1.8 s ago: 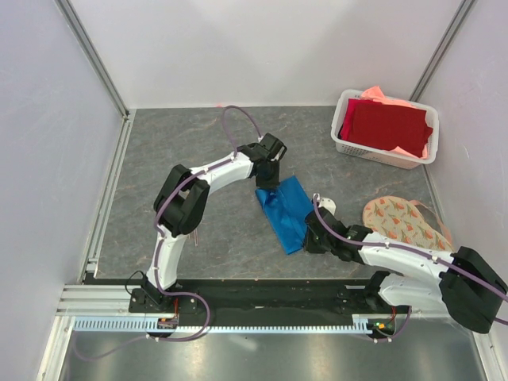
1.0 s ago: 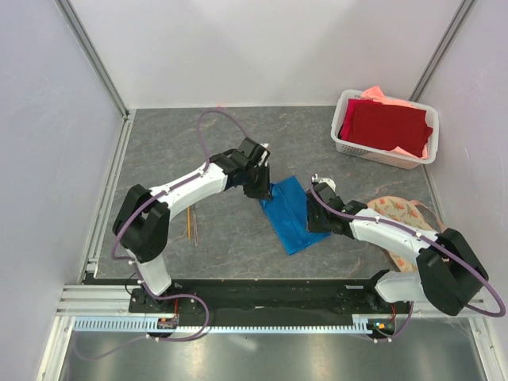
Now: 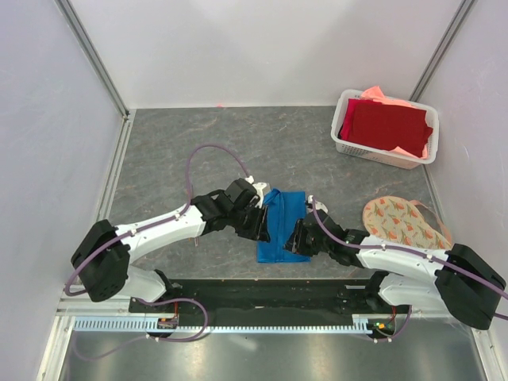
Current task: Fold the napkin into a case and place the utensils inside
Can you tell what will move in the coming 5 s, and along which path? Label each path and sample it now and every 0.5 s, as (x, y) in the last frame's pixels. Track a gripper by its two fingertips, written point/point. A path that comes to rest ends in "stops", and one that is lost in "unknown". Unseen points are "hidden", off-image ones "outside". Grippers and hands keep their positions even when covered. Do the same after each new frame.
robot's left gripper: (263, 238)/(269, 240) (269, 249)/(277, 254) (273, 255)/(283, 262) (273, 254)/(280, 259) (274, 256)/(276, 257) (277, 255)/(277, 255) (279, 255)/(279, 255) (282, 255)/(282, 255) (281, 253)/(287, 256) (265, 237)/(266, 237) (268, 244)/(268, 245)
robot's right gripper: (283, 247)/(288, 248) (284, 249)/(287, 249) (284, 253)/(288, 254) (284, 254)/(288, 255) (284, 254)/(288, 255) (281, 255)/(285, 256) (283, 257)/(283, 257) (284, 257)/(284, 257) (286, 250)/(290, 251) (273, 250)/(276, 251) (276, 257)/(276, 257)

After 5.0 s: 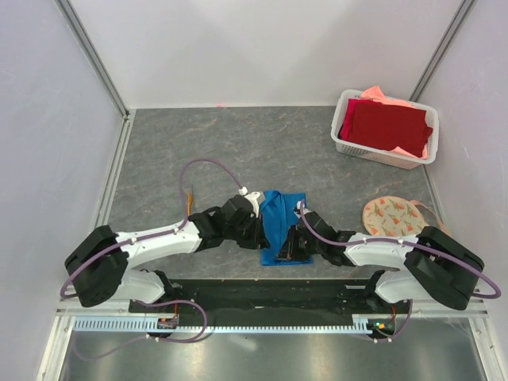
floral patterned fabric pad: (406, 225) (406, 225) (409, 234) (411, 242) (413, 245) (412, 245) (411, 241) (410, 235) stops
robot's left gripper: (268, 245)/(269, 245) (272, 255)/(273, 255) (266, 217)/(268, 216) (264, 194)/(264, 194) (268, 201)/(268, 201) (269, 205)/(269, 205) (274, 207)/(289, 207) (284, 256)/(299, 263) (288, 259)/(303, 267) (295, 248)/(317, 260) (297, 250)/(311, 259)
robot's right gripper: (276, 257)/(276, 257) (284, 246)/(284, 246) (272, 198)/(278, 199) (268, 192)/(268, 192) (274, 195)/(274, 195) (279, 197)/(279, 197) (297, 207)/(312, 209) (313, 251)/(323, 253) (310, 255)/(313, 256) (305, 253)/(305, 253) (304, 250)/(304, 250)

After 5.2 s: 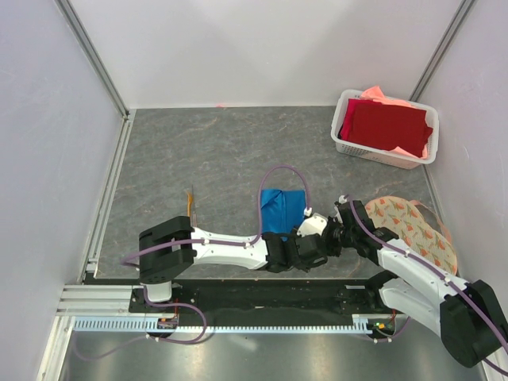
robot's left gripper: (299, 251)/(310, 258) (301, 251)/(301, 251) (297, 250)/(297, 250) (298, 250)/(298, 250) (295, 252)/(295, 252) (294, 252)/(294, 252) (295, 250)/(295, 250) (291, 252)/(302, 257) (272, 211)/(272, 211) (275, 214)/(275, 214) (281, 215)/(281, 215)
robot's right gripper: (304, 249)/(304, 249) (301, 242)/(310, 247) (301, 226)/(313, 230) (301, 219)/(307, 221) (296, 209)/(302, 211) (296, 208)/(300, 210) (296, 213)/(303, 216) (300, 217)/(300, 217) (301, 217)/(301, 217) (301, 215)/(301, 215) (288, 215)/(288, 215)

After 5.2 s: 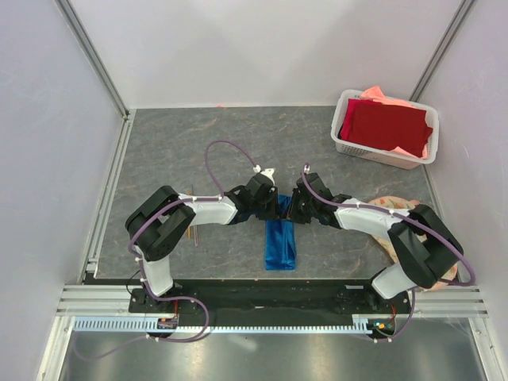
robot's left gripper: (282, 215)/(282, 215) (279, 215)/(279, 215) (271, 227)/(271, 227) (273, 225)/(273, 225) (264, 223)/(275, 223) (265, 235)/(279, 236) (268, 233)/(273, 233) (269, 232)/(272, 232) (269, 232)/(271, 233) (269, 233)/(271, 233) (261, 221)/(274, 221)
robot's right gripper: (282, 217)/(282, 217) (285, 218)/(285, 218) (282, 217)/(282, 217) (276, 219)/(276, 219) (275, 217)/(277, 218) (271, 217)/(276, 219) (270, 212)/(285, 216) (282, 197)/(302, 204) (284, 200)/(298, 205) (288, 203)/(290, 203) (286, 202)/(286, 202)

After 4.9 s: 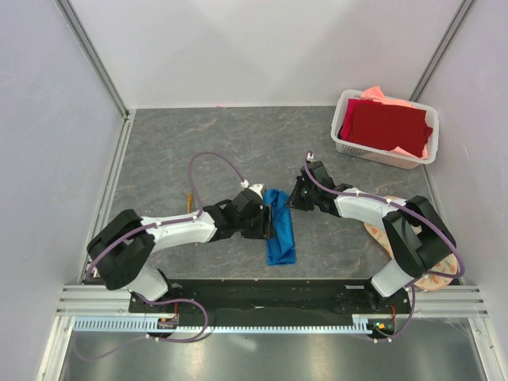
robot's left gripper: (262, 233)/(275, 234) (269, 197)/(272, 197) (266, 197)/(272, 199) (268, 198)/(274, 200) (270, 196)/(270, 196) (272, 200)/(272, 200) (270, 203)/(270, 203) stops
robot's right gripper: (287, 204)/(287, 204) (285, 202)/(285, 202) (283, 202)/(283, 202) (282, 202)/(282, 202) (280, 202)/(280, 202) (274, 203)/(274, 203) (269, 206)/(269, 206) (269, 203)/(276, 204) (272, 206)/(272, 206) (267, 209)/(267, 209) (270, 208)/(279, 209)

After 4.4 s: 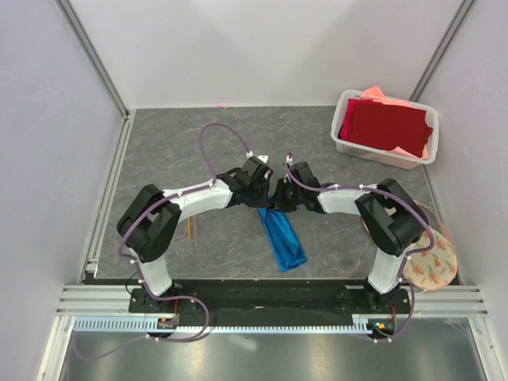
robot's left gripper: (268, 205)/(268, 205) (268, 205)/(268, 205) (268, 205)/(268, 205) (265, 203)/(265, 203) (266, 204)/(266, 204) (266, 204)/(266, 204) (266, 203)/(266, 203) (265, 203)/(265, 203) (260, 202)/(260, 202) (254, 201)/(257, 201) (255, 200)/(255, 200)
robot's right gripper: (267, 209)/(267, 209) (269, 208)/(278, 209) (271, 206)/(273, 207) (265, 207)/(269, 208) (273, 207)/(278, 208) (269, 207)/(269, 207) (271, 205)/(271, 205) (270, 204)/(270, 204) (261, 207)/(261, 207) (264, 206)/(264, 206) (261, 198)/(261, 198)

